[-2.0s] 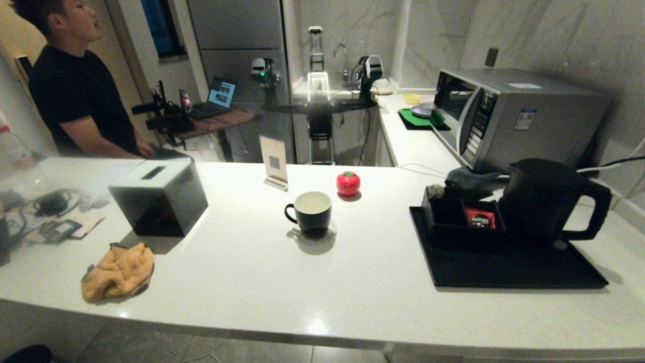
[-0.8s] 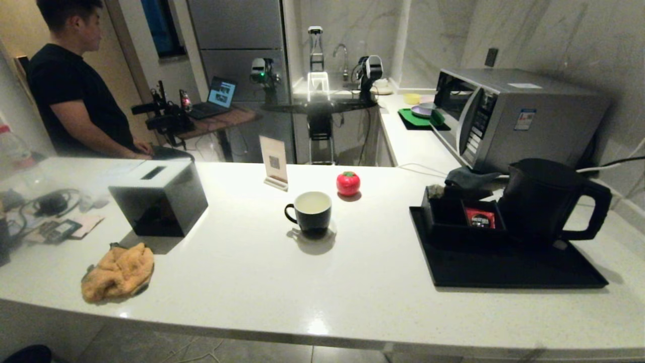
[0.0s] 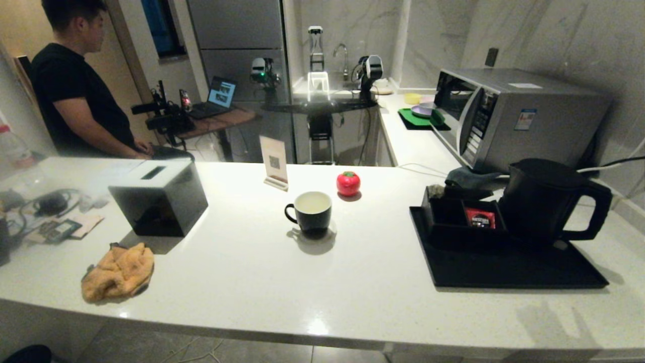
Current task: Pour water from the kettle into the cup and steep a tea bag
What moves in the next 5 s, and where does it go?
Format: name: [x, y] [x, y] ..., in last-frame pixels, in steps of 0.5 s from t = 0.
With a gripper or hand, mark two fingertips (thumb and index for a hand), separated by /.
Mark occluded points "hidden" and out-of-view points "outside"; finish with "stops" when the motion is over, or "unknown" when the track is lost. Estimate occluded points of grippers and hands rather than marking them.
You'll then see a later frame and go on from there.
clear water bottle with red cap: [19, 156] [19, 156] [19, 156] [19, 156] [40, 143] [108, 105] [119, 111] [134, 120] [123, 103] [113, 81] [108, 72]
hand on the left: [146, 153]/[151, 158] [144, 153]/[149, 158] [108, 130]/[116, 134] [29, 127]/[39, 124] [40, 135]/[49, 139] [112, 98]/[120, 101] [126, 103]/[133, 106] [137, 117]/[145, 121] [120, 98]/[129, 99] [106, 75]/[114, 71] [98, 66]/[105, 60]
hand on the right: [141, 144]/[152, 149] [142, 144]/[154, 150] [143, 145]/[154, 151] [143, 145]/[154, 151] [142, 144]/[153, 150] [112, 87]/[107, 81] [113, 88]/[111, 81] [124, 104]/[132, 99] [120, 105]/[130, 101] stops
robot's right gripper: outside outside [618, 236]/outside [596, 218]/outside [585, 215]/outside [583, 208]/[643, 215] [584, 207]/[644, 215] [572, 200]/[629, 207] [575, 194]/[632, 202] [576, 187]/[633, 195] [577, 185]/[631, 193]

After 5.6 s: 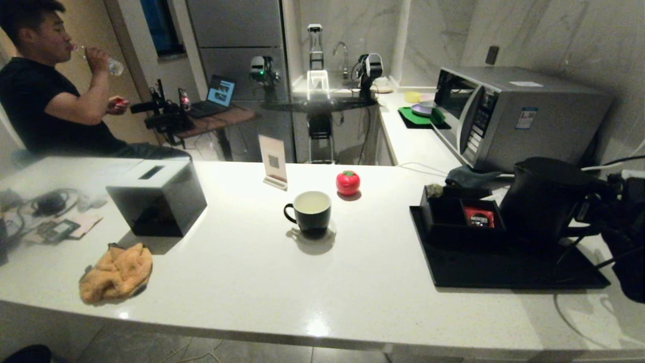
black electric kettle: [551, 201] [553, 199] [556, 197] [559, 195] [566, 190] [574, 185] [573, 183] [561, 184] [548, 185] [509, 183] [470, 181]
clear water bottle with red cap: [101, 61] [92, 83] [83, 105] [73, 125] [58, 133] [43, 142] [31, 149] [27, 153] [22, 156] stops
hand on the left: [90, 55]/[93, 47] [81, 75]/[89, 72] [73, 95]/[86, 96] [64, 113]/[81, 117] [49, 123]/[67, 127] [34, 134]/[53, 137] [39, 138]/[57, 141] [73, 131]/[88, 136] [108, 125]/[120, 130] [125, 135]/[134, 140] [133, 145]/[141, 150]
hand on the right: [118, 106]/[127, 102] [106, 104]/[107, 99] [93, 102]/[87, 96] [84, 101]/[72, 96] [86, 108]/[74, 106] [88, 114]/[76, 116] [93, 119]/[85, 123] [103, 120]/[104, 125] [114, 122]/[123, 127] [121, 131]/[132, 136] [128, 140]/[137, 146]
robot's right gripper: [593, 188]/[605, 190] [593, 186]/[606, 188] [599, 179]/[613, 181] [606, 174]/[620, 177] [617, 166]/[632, 169] [636, 162]/outside outside outside [611, 149]/[627, 151] [564, 141]/[580, 143] [507, 137]/[522, 136]

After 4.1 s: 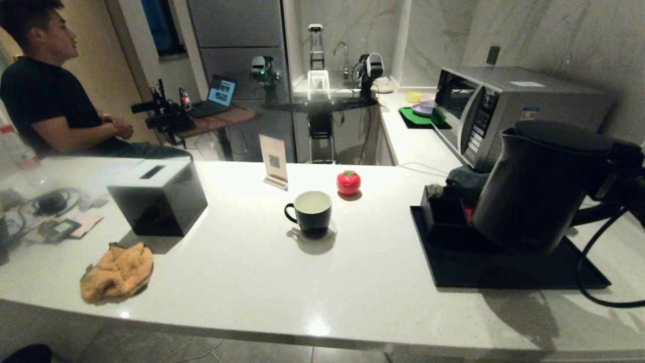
black electric kettle: [544, 186] [496, 182] [463, 182] [438, 184] [412, 187] [401, 192] [389, 197] [382, 195] [376, 192] stops
hand on the left: [117, 123]/[128, 129] [127, 139]/[136, 143] [135, 146]/[143, 151] [141, 149]/[149, 155] [147, 152]/[154, 158] [152, 150]/[159, 156] [156, 147]/[163, 153] [158, 144]/[164, 150] [148, 145]/[155, 150] stops
hand on the right: [117, 122]/[128, 127] [123, 134]/[133, 140] [129, 141]/[139, 147] [136, 144]/[145, 150] [142, 148]/[151, 154] outside outside outside [146, 139]/[155, 145] [141, 141]/[150, 147] [140, 143]/[149, 148]
robot's right gripper: [601, 147]/[618, 149] [548, 139]/[563, 140] [496, 137]/[510, 136] [472, 149]/[485, 148] [451, 144]/[463, 144] [433, 154]/[445, 153] [423, 155]/[435, 153] [414, 149]/[425, 146] [406, 145]/[417, 141] [403, 140]/[414, 135] [401, 137]/[411, 132]

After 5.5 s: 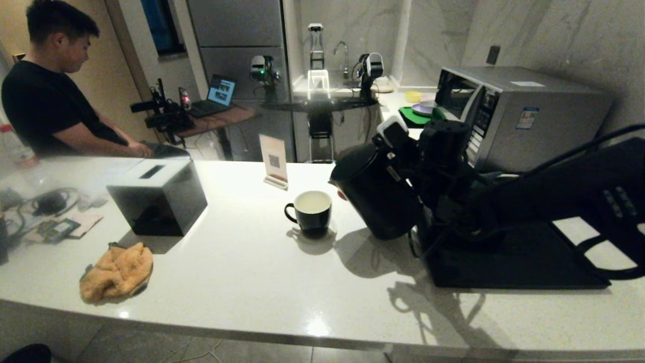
black electric kettle: [378, 190] [375, 188] [373, 187] [370, 186] [367, 185] stops
hand on the left: [145, 147]/[152, 152] [145, 150]/[152, 155] [144, 154]/[151, 158] [149, 149]/[156, 153] [172, 115]/[180, 119] [187, 93]/[196, 96] [186, 94]/[195, 97] [186, 94]/[195, 97] [185, 95]/[193, 97] [184, 90]/[192, 92] [188, 79]/[198, 78]
hand on the right: [138, 144]/[148, 149] [141, 145]/[151, 151] [143, 146]/[153, 152] [145, 147]/[155, 153] [146, 147]/[156, 153] [147, 146]/[158, 153] [148, 146]/[159, 152] [148, 146]/[159, 152] [148, 146]/[159, 152] [148, 145]/[159, 150] [144, 118]/[154, 118]
robot's right gripper: [399, 135]/[408, 129] [390, 132]/[400, 125] [386, 131]/[394, 123] [379, 129]/[387, 121] [378, 128]/[385, 120] [371, 125]/[378, 117] [367, 126]/[373, 117] [369, 127]/[376, 118] [371, 120]/[376, 111] [368, 120]/[374, 111] [366, 120]/[371, 111]

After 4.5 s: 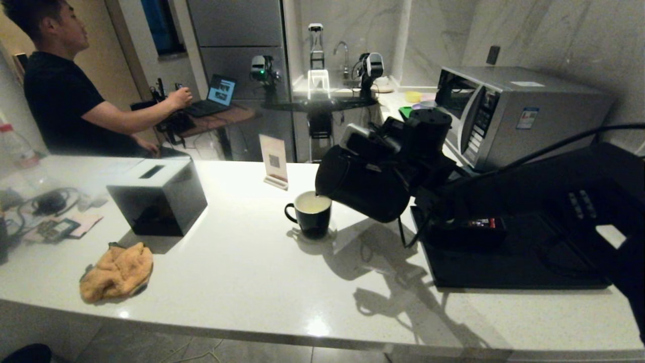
black electric kettle: [365, 181] [364, 181] [364, 181] [364, 181] [364, 183] [365, 184] [364, 183] [365, 181] [366, 178] [371, 174] [396, 163]
hand on the left: [183, 90]/[192, 92] [189, 78]/[198, 77] [195, 72]/[206, 68] [202, 80]/[212, 78] [210, 83]/[221, 82] [213, 85]/[225, 86] [212, 88]/[224, 90] [214, 91]/[225, 93] stops
hand on the right: [148, 145]/[159, 150] [144, 116]/[153, 116] [143, 89]/[152, 83] [153, 82]/[163, 76] [163, 78]/[176, 76] [169, 75]/[183, 75] [169, 75]/[182, 75] [169, 75]/[182, 76] stops
robot's right gripper: [368, 120]/[374, 111] [366, 120]/[371, 111] [366, 120]/[371, 111] [366, 121]/[371, 112] [366, 123]/[371, 114] [365, 123]/[370, 114] [366, 123]/[370, 114] [371, 122]/[377, 114] [380, 120]/[386, 112] [393, 119]/[402, 112] [422, 109]/[431, 103]

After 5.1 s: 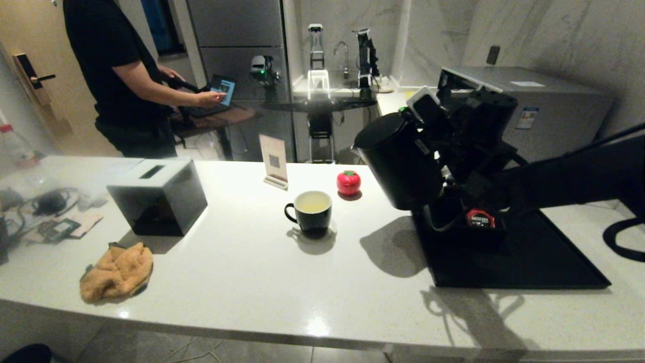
black electric kettle: [402, 160] [438, 152] [472, 145] [488, 144] [515, 145] [542, 149] [558, 154] [572, 162] [576, 179] [570, 197] [562, 208]
hand on the left: [215, 94]/[226, 95] [215, 95]/[226, 96] [215, 96]/[226, 97] [215, 95]/[226, 97] [215, 91]/[226, 92] [213, 84]/[224, 82] [211, 76]/[220, 72] [210, 69]/[216, 62] [214, 74]/[219, 68] [220, 76]/[225, 70] [224, 76]/[229, 69]
robot's right gripper: [431, 105]/[441, 99] [472, 97]/[483, 91] [513, 91]/[524, 85] [535, 89]/[547, 83] [562, 92]/[576, 88] [597, 101]/[612, 97] [614, 103]/[630, 102] [641, 126]/outside outside [634, 171]/outside [618, 185]/[633, 187]

